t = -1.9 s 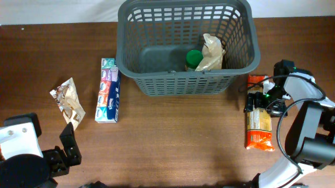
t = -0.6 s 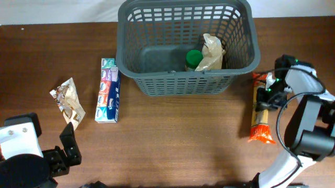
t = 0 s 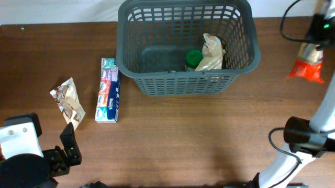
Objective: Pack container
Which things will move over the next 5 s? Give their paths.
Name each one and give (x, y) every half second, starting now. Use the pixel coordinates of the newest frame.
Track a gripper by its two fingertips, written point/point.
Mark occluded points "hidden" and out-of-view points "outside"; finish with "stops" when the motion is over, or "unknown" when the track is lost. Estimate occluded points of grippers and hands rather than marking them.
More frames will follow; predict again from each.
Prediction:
orange spaghetti packet: (316, 32) (302, 9) (245, 7) (232, 19) (218, 32) (205, 44) (197, 58) (185, 79) stops
green-lidded jar: (194, 61) (194, 61) (194, 61) (194, 61) (194, 61) (194, 61) (192, 59) (187, 56) stops
robot's right gripper: (317, 33)/(319, 33) (296, 1)/(297, 1) outside (216, 17)/(217, 16) (205, 36)/(205, 35) (209, 51)/(210, 50) (205, 58)/(207, 53) (198, 63)/(200, 54) (189, 42)/(201, 18) outside (329, 25)/outside

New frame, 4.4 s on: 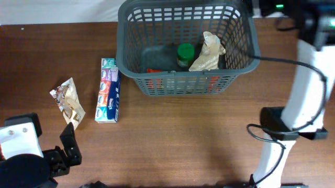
robot's left gripper: (24, 134)/(72, 126) (24, 134)/(71, 126) (24, 134)/(72, 126) (29, 134)/(75, 127) (32, 124)/(77, 116) (39, 120)/(83, 114) (49, 115)/(92, 108) (36, 92)/(70, 74) (64, 82)/(91, 77) (90, 74)/(114, 74) (92, 78)/(115, 79)
robot's right gripper: outside (330, 20)/outside (304, 50)/(333, 61) (296, 54)/(323, 65) stops

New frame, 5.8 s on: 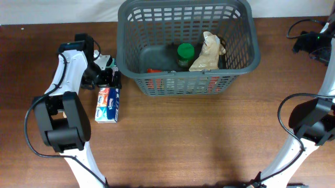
blue tissue multipack: (108, 90) (108, 90) (108, 90) (107, 90) (107, 90) (96, 67) (72, 14) (109, 13) (151, 16) (167, 24) (165, 32)
robot's left gripper: (98, 87)/(120, 87) (100, 95)/(122, 95) (96, 96)/(118, 96) (96, 96)/(118, 96) (99, 98)/(116, 98) (105, 92)/(108, 92) (71, 9)/(76, 8) outside (165, 9)/(168, 13) (168, 25)/(171, 28) (161, 41)/(163, 44)

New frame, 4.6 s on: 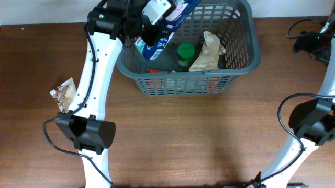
orange spaghetti packet: (183, 80) (183, 80) (183, 80) (178, 81) (150, 85) (144, 86) stops
blue tissue multipack: (167, 25) (165, 33) (165, 40) (164, 50) (131, 54) (125, 56) stops
grey plastic basket: (188, 46) (188, 46) (188, 46) (181, 47) (141, 51) (134, 52) stops
green-lidded jar: (185, 55) (185, 55) (186, 55) (183, 57) (152, 59) (147, 60) stops
crumpled beige pouch: (208, 53) (208, 53) (208, 53) (203, 53) (170, 54) (164, 54) stops
robot's left gripper: (166, 27)/(169, 30) (161, 42)/(163, 45) (156, 37)/(169, 50) (148, 34)/(164, 46) outside/(124, 15) outside/(128, 15) (20, 37)/(51, 21) outside/(17, 73) (41, 124)/(61, 104) (48, 111)/(72, 100) (61, 103)/(85, 95)

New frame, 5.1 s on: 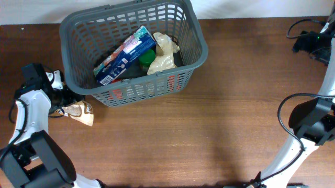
brown patterned snack pouch: (74, 104) (73, 104) (71, 105) (70, 105) (76, 86) (87, 56) (97, 25) (134, 39) (142, 73) stops
robot's left gripper: (60, 104)/(83, 95) (64, 115)/(84, 101) (61, 117)/(80, 100) (71, 109)/(71, 109) (59, 100)/(59, 100) outside (93, 17)/(93, 17) (138, 31)/(138, 31) (137, 37)/(150, 41) (103, 15)/(132, 21) (23, 39)/(70, 36)

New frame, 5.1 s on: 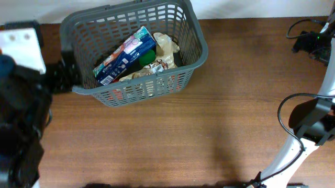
robot's left gripper: (24, 53)/(71, 49) (38, 120)/(81, 117) (60, 159)/(97, 158) (81, 187)/outside (90, 184)/(120, 184) (80, 145)/(117, 156) (96, 118)/(127, 131) (90, 120)/(123, 131) (85, 111)/(120, 120) (85, 110)/(118, 115) (85, 110)/(116, 113)

